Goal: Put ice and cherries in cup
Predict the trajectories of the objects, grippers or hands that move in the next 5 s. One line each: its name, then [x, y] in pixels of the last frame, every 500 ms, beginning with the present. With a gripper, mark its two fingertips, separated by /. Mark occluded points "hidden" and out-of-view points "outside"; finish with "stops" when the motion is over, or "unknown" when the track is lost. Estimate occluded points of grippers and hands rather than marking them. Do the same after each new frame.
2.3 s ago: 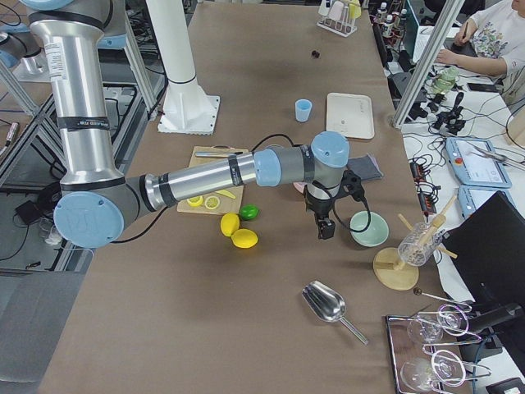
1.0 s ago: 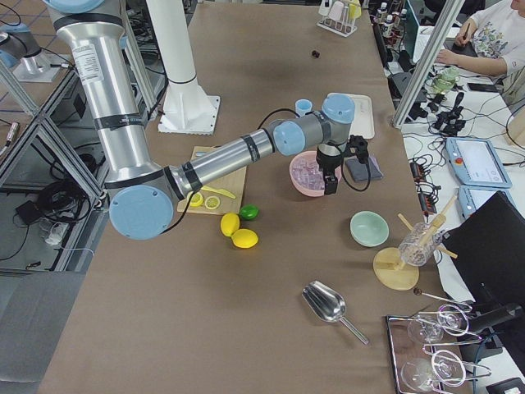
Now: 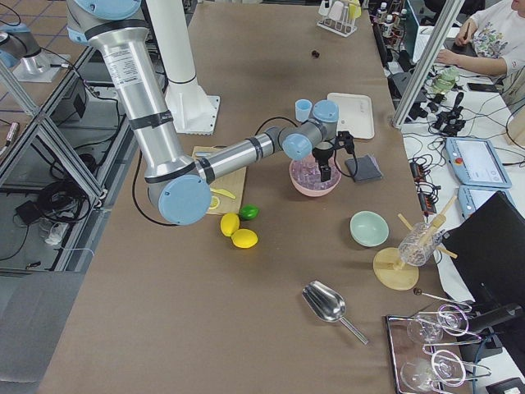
robot's right gripper: [317, 163]/[323, 180] [313, 164]/[319, 181] [310, 166]/[316, 181] [310, 171]/[314, 183] [310, 175]/[312, 183] [310, 174]/[312, 179] [317, 149]/[318, 153] [317, 105]/[317, 109] [310, 94]/[310, 98] [308, 98]/[308, 102] [309, 94]/[310, 107]

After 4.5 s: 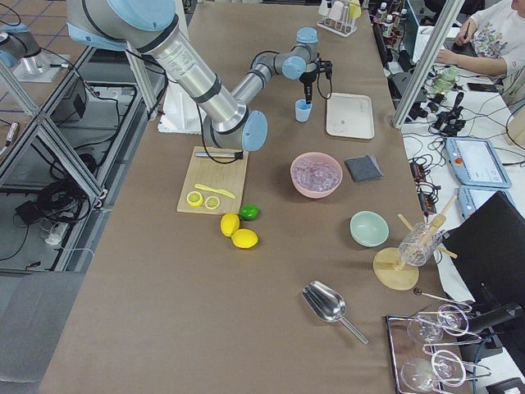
robot's right gripper: [308, 98]/[308, 102] [309, 94]/[310, 107] [319, 120]/[323, 135] [324, 136]/[331, 153] [322, 152]/[332, 169] [317, 160]/[327, 176] [313, 164]/[322, 180] [311, 169]/[318, 180] [313, 171]/[318, 179] [317, 161]/[321, 166] [322, 126]/[324, 131]

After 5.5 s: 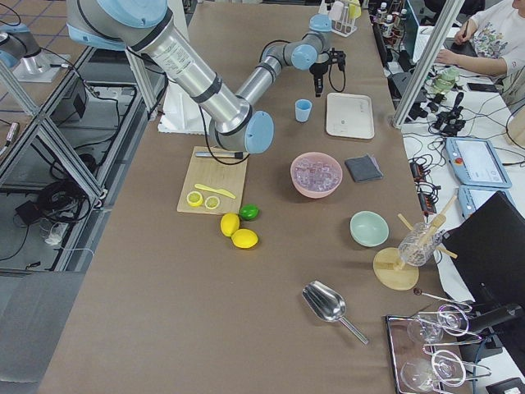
robot's right gripper: [318, 93]/[319, 98] [307, 94]/[308, 98] [305, 97]/[306, 102] [309, 89]/[310, 102] [313, 114]/[317, 129] [307, 148]/[314, 163] [310, 161]/[318, 175] [305, 164]/[313, 178] [301, 165]/[309, 180] [301, 169]/[307, 183] [301, 171]/[307, 183]

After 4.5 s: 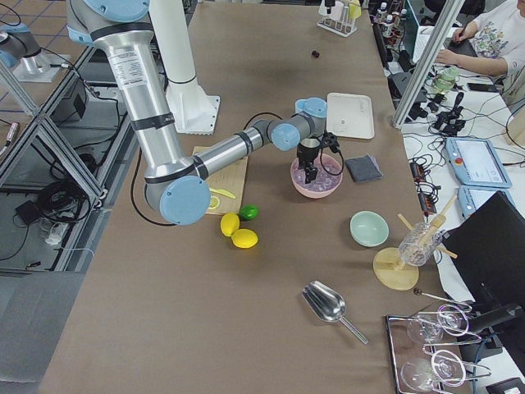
clear ice cube: [307, 180] [307, 181] [307, 181] [306, 179] [307, 171] [314, 136] [315, 108] [313, 98] [309, 102] [306, 105] hidden
robot's right gripper: [301, 169]/[307, 183] [301, 171]/[307, 183] [301, 173]/[306, 183] [302, 175]/[305, 182] [304, 171]/[307, 176] [314, 143]/[316, 148] [318, 98]/[319, 103] [314, 96]/[314, 100] [306, 99]/[307, 103] [306, 100]/[307, 105] [308, 93]/[311, 105]

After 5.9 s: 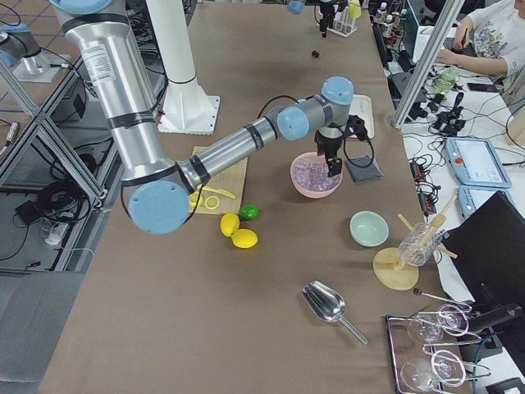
dark cherries: [315, 54] [315, 54] [315, 54] [315, 54] [315, 54] [315, 54] [314, 53] [316, 55] [319, 62] [313, 77] [299, 99]
robot's left gripper: [329, 28]/[323, 37] [327, 35]/[321, 43] [323, 41]/[318, 48] [319, 43]/[315, 51] [318, 49]/[314, 57] [316, 50]/[313, 57] [315, 54]/[314, 57] [318, 50]/[317, 51] [325, 55]/[324, 56] [310, 84]/[309, 85] [301, 97]/[300, 98]
robot's right gripper: [321, 151]/[330, 170] [309, 203]/[323, 227] [307, 212]/[322, 236] [313, 210]/[330, 232] [320, 207]/[337, 229] stops

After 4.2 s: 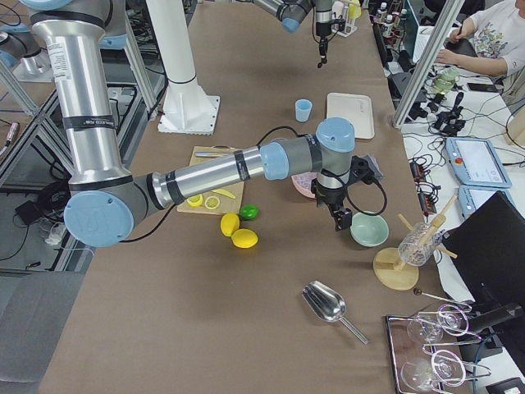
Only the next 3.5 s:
dark cherries: [320, 65] [306, 87] [298, 101] hidden hidden hidden hidden hidden
robot's left gripper: [320, 67]/[319, 68] [304, 92]/[303, 93] [303, 97]/[303, 98] [309, 98]/[308, 99] [309, 95]/[307, 99] [316, 67]/[316, 72] [324, 21]/[325, 27] outside

